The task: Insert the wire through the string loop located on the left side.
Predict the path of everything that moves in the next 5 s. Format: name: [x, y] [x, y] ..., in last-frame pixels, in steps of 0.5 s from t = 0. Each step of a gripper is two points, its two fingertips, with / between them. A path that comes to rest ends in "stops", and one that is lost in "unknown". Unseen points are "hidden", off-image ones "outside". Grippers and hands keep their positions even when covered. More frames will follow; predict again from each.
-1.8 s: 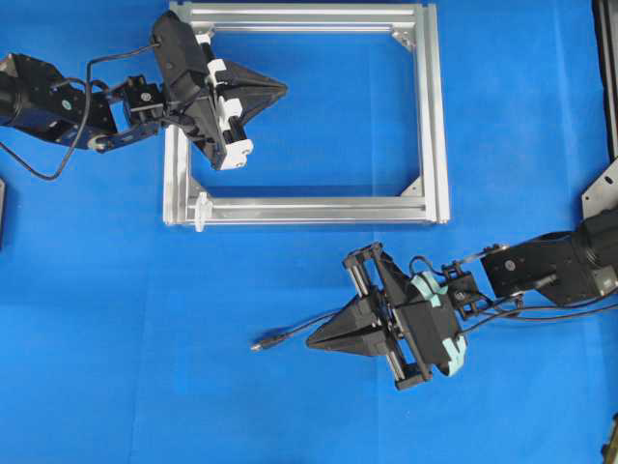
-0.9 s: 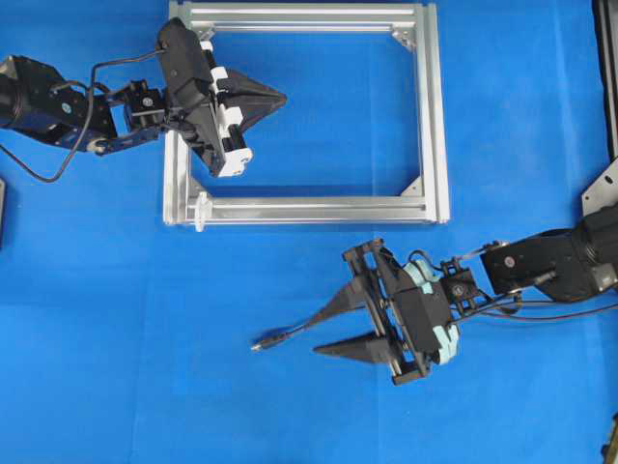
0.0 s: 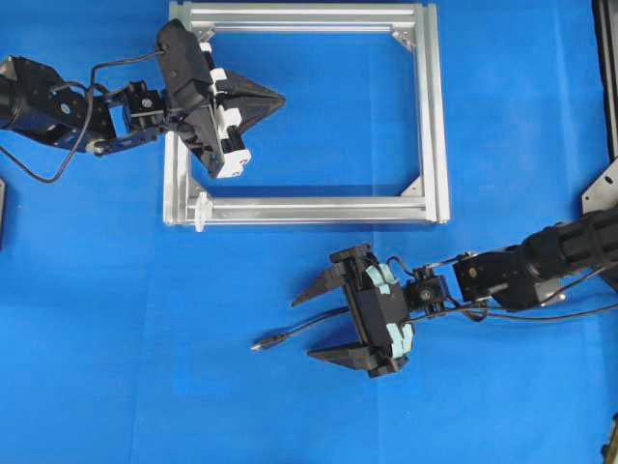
black wire with plug: [435, 307] [434, 309] [434, 310] [433, 309] [431, 306] [431, 305] [431, 305] [431, 305] [429, 293] [429, 266] [432, 237]
robot's right gripper: [311, 363]/[295, 303] [306, 353]/[295, 311] [300, 333]/[300, 332] [299, 333]/[298, 332] [302, 329]/[302, 328] [302, 328]/[302, 326] [302, 328]/[302, 326] [302, 327]/[302, 326] [301, 323]/[301, 322] [293, 253]/[292, 252] [295, 200]/[296, 199]

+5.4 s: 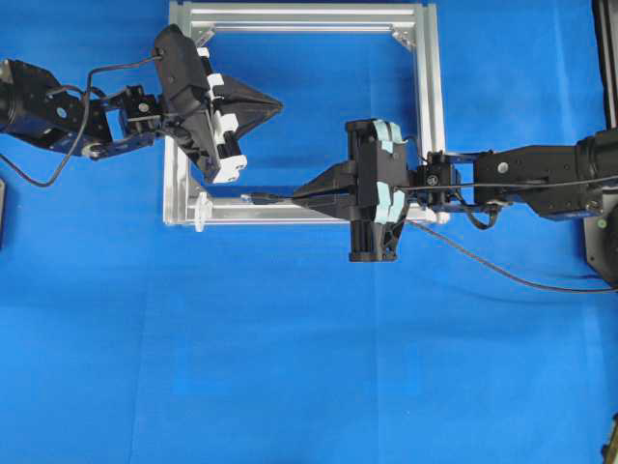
black wire with plug: [435, 233] [424, 240] [413, 246] [410, 246] [410, 246] [410, 246] [403, 248] [393, 249] [384, 252] stops
robot's left gripper: [279, 105]/[281, 109] [280, 105]/[281, 109] [280, 105]/[281, 109] [280, 106]/[281, 109] [280, 105]/[281, 109] [280, 105]/[281, 109] [280, 105]/[281, 109] [280, 105]/[281, 109] [280, 104]/[281, 108] [266, 106]/[267, 110] [190, 95]/[191, 99]
robot's right gripper: [296, 200]/[296, 199] [275, 203]/[275, 201] [251, 203]/[251, 201] [251, 203]/[251, 202] [251, 203]/[251, 201] [251, 203]/[251, 201] [242, 204]/[243, 203] [217, 204]/[217, 202] [199, 204]/[199, 203] stops

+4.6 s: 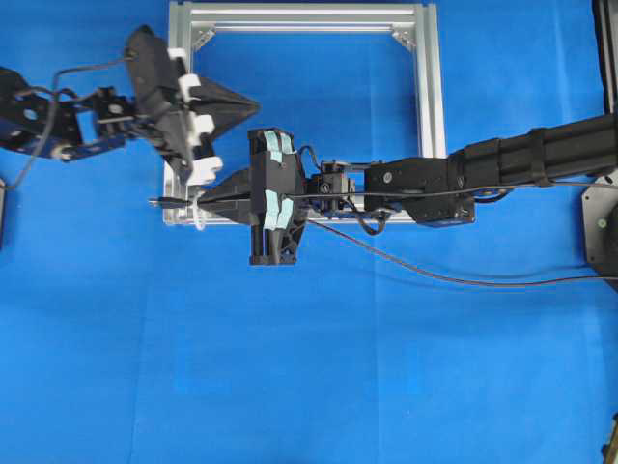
robot's left gripper: [253, 106]/[255, 109] [180, 94]/[182, 97] [187, 141]/[188, 145] [173, 192]/[173, 196] [173, 194]/[173, 199] [174, 167]/[175, 229] [176, 178]/[177, 237] [181, 179]/[183, 237] [181, 179]/[183, 237] [183, 197]/[184, 217] [185, 203]/[185, 212]

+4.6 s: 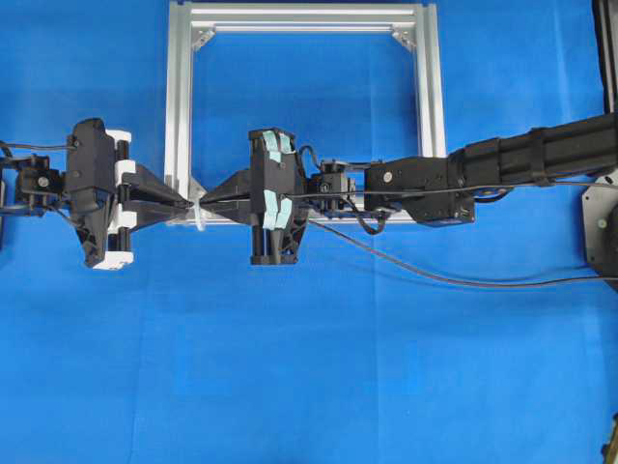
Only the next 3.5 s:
black wire with plug: [382, 253] [380, 253] [378, 253] [376, 252] [354, 271] [344, 266] [335, 262] [329, 261]
robot's left gripper: [184, 203]/[185, 212] [185, 203]/[185, 212] [185, 203]/[185, 212] [170, 205]/[171, 214] [121, 207]/[121, 216] [74, 203]/[73, 213] [69, 202]/[68, 212] [72, 183]/[67, 230]
robot's right gripper: [202, 204]/[202, 203] [202, 204]/[202, 203] [202, 231]/[207, 177] [211, 237]/[217, 176] [217, 238]/[223, 177] stops

